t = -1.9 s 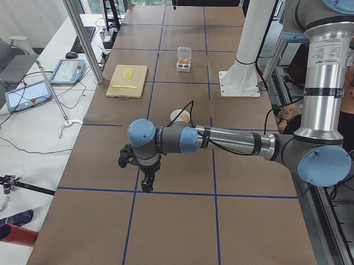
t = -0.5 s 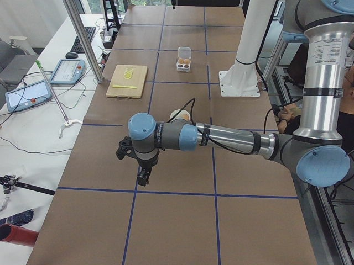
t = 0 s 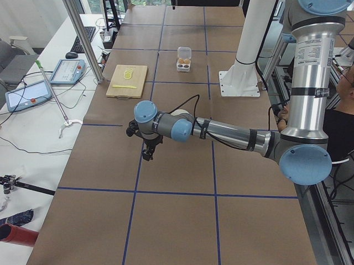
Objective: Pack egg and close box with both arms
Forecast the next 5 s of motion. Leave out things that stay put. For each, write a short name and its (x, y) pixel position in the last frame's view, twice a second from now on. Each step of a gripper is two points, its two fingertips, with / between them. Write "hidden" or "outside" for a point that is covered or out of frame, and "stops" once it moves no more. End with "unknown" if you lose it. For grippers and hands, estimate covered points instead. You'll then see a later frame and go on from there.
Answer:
robot's left gripper: (151, 159)/(160, 144) (160, 132)/(171, 122) (167, 120)/(179, 112) (173, 119)/(183, 112) (176, 120)/(185, 114) (179, 120)/(188, 114) (179, 119)/(188, 113) (178, 120)/(187, 115) (178, 120)/(187, 115) (179, 121)/(188, 116) (181, 122)/(189, 118)

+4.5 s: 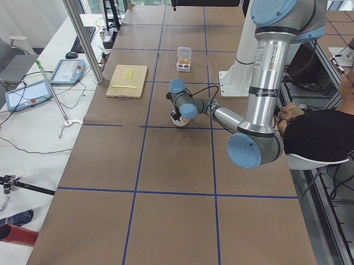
brown egg: (185, 118) (186, 119) (186, 119) (184, 115) (180, 106) (180, 93) (182, 76) hidden hidden hidden hidden
robot's left gripper: (179, 121)/(188, 116) (181, 122)/(189, 118) (183, 123)/(189, 119) (180, 121)/(186, 117) (177, 113)/(183, 108) (173, 96)/(178, 92) (179, 80)/(182, 74) (185, 68)/(186, 63) (183, 65)/(184, 59) (183, 65)/(184, 60) (183, 67)/(184, 57)

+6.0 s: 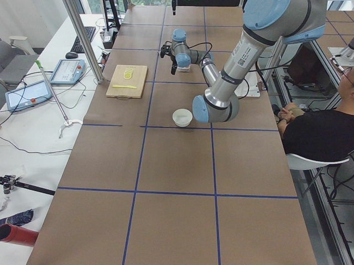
robot's left gripper: (174, 75)/(177, 65) (155, 95)/(161, 86) (144, 117)/(154, 108) (139, 124)/(150, 115) (139, 126)/(150, 116) (138, 139)/(149, 128) (135, 161)/(146, 146) (136, 170)/(145, 153) (150, 189)/(158, 171) (156, 197)/(164, 179) (161, 198)/(167, 178)
robot's right gripper: (175, 16)/(175, 13) (175, 23)/(175, 20) (179, 40)/(180, 37) (183, 63)/(186, 58) (182, 61)/(185, 56) (177, 42)/(181, 38) (172, 19)/(174, 15) (171, 7)/(171, 3) stops

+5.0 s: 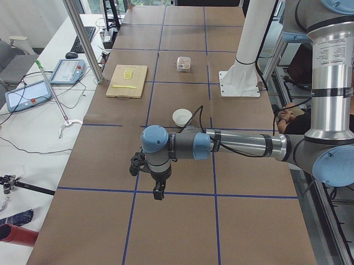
robot's left gripper: (161, 197)/(167, 178) (161, 192)/(165, 172) (160, 192)/(165, 173) (164, 195)/(169, 176) (164, 193)/(169, 173) (163, 191)/(167, 171) (162, 191)/(166, 171) (159, 189)/(164, 170) (159, 191)/(163, 172) (162, 192)/(165, 173) (165, 192)/(169, 173)

